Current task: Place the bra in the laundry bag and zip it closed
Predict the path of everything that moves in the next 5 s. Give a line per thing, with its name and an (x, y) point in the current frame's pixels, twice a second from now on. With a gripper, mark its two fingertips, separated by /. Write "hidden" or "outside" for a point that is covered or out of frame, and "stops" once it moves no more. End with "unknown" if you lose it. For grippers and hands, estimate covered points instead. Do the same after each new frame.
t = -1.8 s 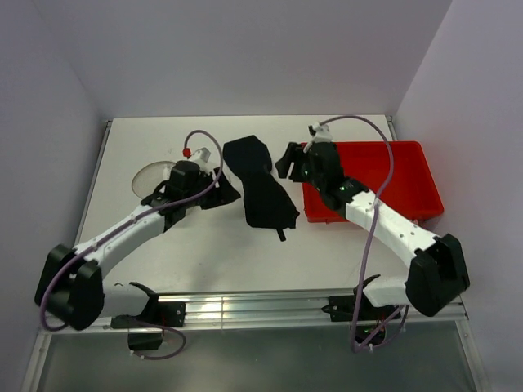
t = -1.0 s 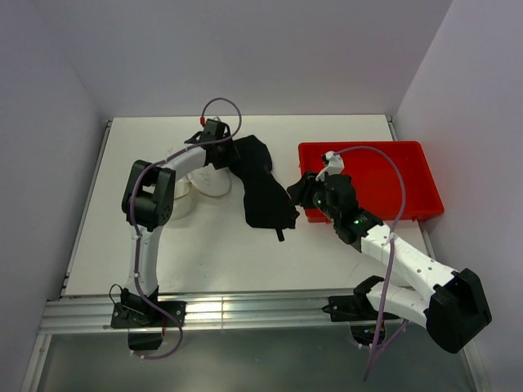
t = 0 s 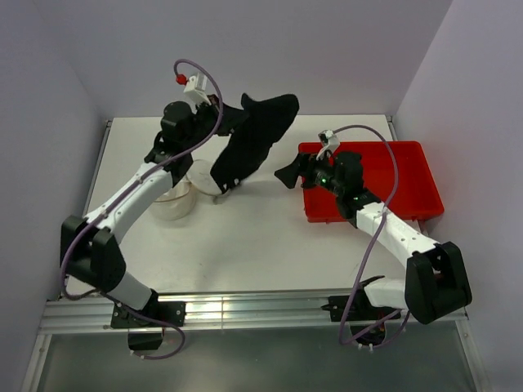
black bra: (255, 139) (268, 152) (267, 149) (266, 141) (269, 140) (272, 166) (270, 176) (267, 177) (264, 188) (269, 199) (269, 205)
robot's left gripper: (247, 112)/(247, 112) (253, 112)/(253, 112) (251, 110)/(251, 110) (246, 111)/(246, 111) (222, 187)/(232, 202) (220, 179)/(234, 193) (244, 172)/(248, 174) (234, 168)/(234, 168) (238, 167)/(238, 167) (225, 180)/(240, 186) (240, 178)/(251, 185)
robot's right gripper: (276, 172)/(294, 170) (268, 171)/(281, 160) (266, 168)/(274, 154) (266, 158)/(266, 158) (268, 108)/(268, 108) (268, 130)/(268, 130) (271, 145)/(271, 145) (278, 151)/(278, 151) (279, 170)/(279, 170) (282, 183)/(282, 183) (276, 190)/(276, 190)

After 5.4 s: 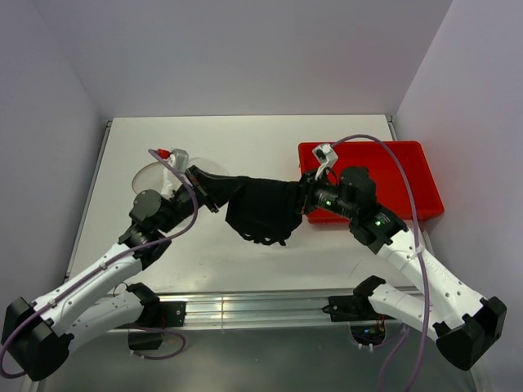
black bra: (263, 210) (247, 205) (241, 210) (232, 214) (232, 217) (231, 220) (224, 198) (205, 160) (186, 153) (183, 162) (185, 170)
robot's left gripper: (243, 178)/(243, 178) (231, 177)/(231, 177) (235, 181)/(235, 181) (237, 185)/(237, 185) (241, 190)/(241, 190) (241, 193)/(241, 193) (183, 125)/(200, 122) (132, 203)/(141, 190) (155, 197)/(155, 197) (170, 199)/(170, 199) (167, 213)/(167, 213)
robot's right gripper: (277, 196)/(279, 195) (287, 208)/(305, 192) (251, 194)/(260, 165) (237, 215)/(241, 187) (246, 206)/(251, 175) (240, 224)/(239, 218) (243, 184)/(243, 184) (212, 152)/(212, 151) (187, 143)/(187, 143) (187, 152)/(187, 151) (193, 161)/(193, 161)

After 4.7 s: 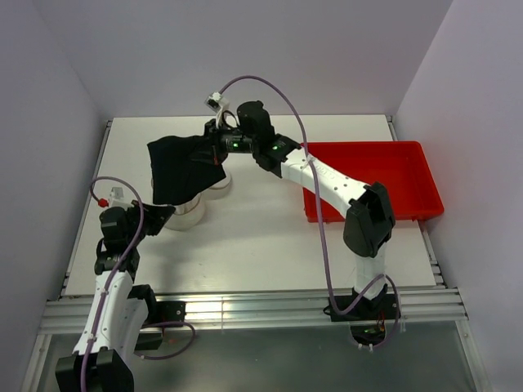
black bra: (181, 168) (188, 171) (170, 186) (181, 198) (184, 194) (190, 186) (204, 181) (209, 193) (210, 202) (210, 206) (207, 222)
white mesh laundry bag: (188, 195) (185, 195) (186, 196) (189, 197) (189, 192) (186, 183) (203, 212) (212, 228) stops
robot's left gripper: (172, 208)/(172, 208) (157, 207)/(157, 207) (160, 204)/(160, 204) (160, 198)/(160, 198) (180, 207)/(180, 207) (185, 207)/(185, 207) (225, 216)/(225, 216) (192, 213)/(208, 208) (174, 216)/(186, 211) (188, 216)/(188, 216) (189, 206)/(189, 206)
robot's right gripper: (189, 157)/(189, 157) (193, 161)/(193, 161) (174, 181)/(174, 180) (180, 194)/(180, 194) (176, 195)/(176, 195) (184, 172)/(184, 172) (214, 173)/(215, 173) (214, 197)/(214, 197) (217, 197)/(217, 197) (218, 200)/(218, 200) (202, 215)/(202, 214)

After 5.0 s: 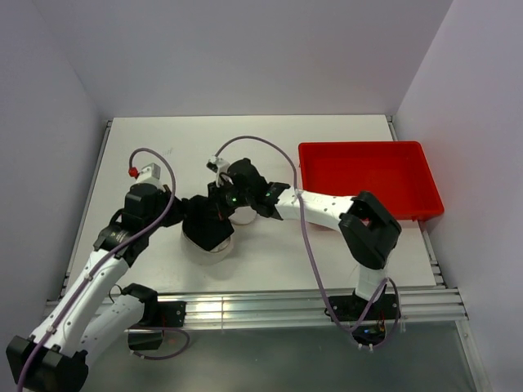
black bra: (207, 223) (202, 233) (193, 230) (200, 221) (201, 211) (204, 204) (209, 203) (209, 203) (210, 205) (216, 186) (213, 197)
white mesh laundry bag: (214, 229) (211, 229) (205, 228) (204, 213) (213, 209) (218, 205) (226, 205) (226, 206) (226, 205) (233, 192) (226, 202)
robot's left gripper: (188, 206)/(188, 206) (186, 203)/(186, 203) (188, 206)/(188, 206) (176, 209)/(182, 206) (178, 233)/(194, 222) (191, 221)/(191, 221) (193, 216)/(193, 216) (190, 214)/(190, 214) (194, 216)/(194, 216) (193, 202)/(193, 202) (189, 207)/(194, 205)
robot's right gripper: (201, 216)/(202, 216) (197, 235)/(198, 235) (195, 223)/(195, 223) (204, 217)/(204, 217) (209, 210)/(210, 210) (208, 203)/(214, 203) (225, 186)/(249, 185) (271, 223)/(286, 225) (272, 217)/(272, 217) (287, 162)/(287, 162) (274, 171)/(274, 171)

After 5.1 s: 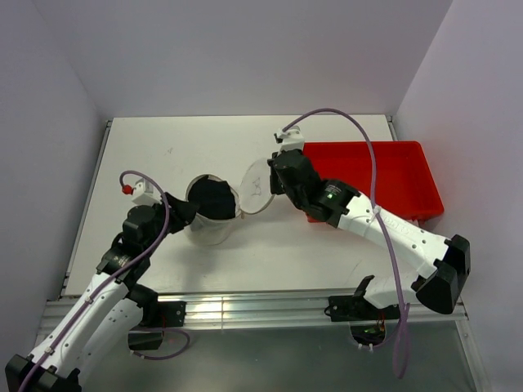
black bra: (212, 198) (216, 202) (225, 205) (234, 206) (233, 203) (236, 201) (240, 196) stops
white mesh laundry bag: (225, 204) (227, 203) (233, 201) (239, 201) (239, 199) (240, 199) (241, 197) (237, 196) stops
robot's left gripper: (187, 208)/(197, 204) (200, 186)/(203, 185) (225, 195)/(225, 195) (234, 204)/(234, 204) (209, 179)/(224, 175) (208, 207)/(210, 207) (220, 183)/(220, 183) (216, 185)/(217, 184) (195, 197)/(211, 190) (192, 204)/(206, 197) (210, 198)/(210, 198)
robot's right gripper: (273, 173)/(273, 173) (268, 166)/(268, 166) (261, 160)/(261, 160) (256, 162)/(256, 162) (262, 159)/(262, 159) (265, 161)/(265, 161) (227, 175)/(231, 174) (259, 183)/(275, 182) (263, 188)/(277, 190) (264, 189)/(277, 191) (262, 192)/(276, 194)

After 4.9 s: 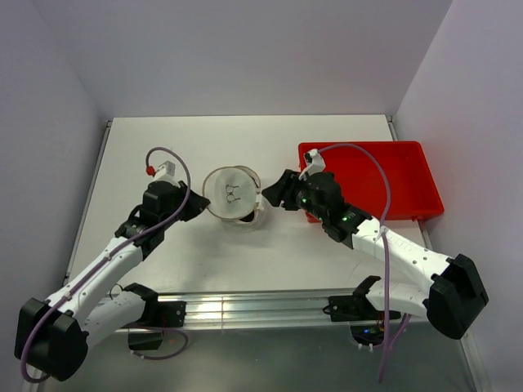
white mesh laundry bag: (235, 198) (239, 198) (241, 198) (242, 198) (246, 198) stops
robot's left gripper: (207, 201)/(208, 200) (217, 188)/(217, 188) (221, 198)/(221, 198) (221, 199)/(221, 199) (224, 197)/(224, 197) (225, 190)/(231, 184) (250, 207)/(256, 206) (265, 220)/(275, 220) (268, 217)/(275, 216) (271, 214)/(271, 214) (228, 219)/(228, 219)
robot's right gripper: (263, 191)/(276, 192) (259, 196)/(273, 198) (261, 200)/(275, 203) (259, 200)/(269, 203) (265, 199)/(270, 201) stops

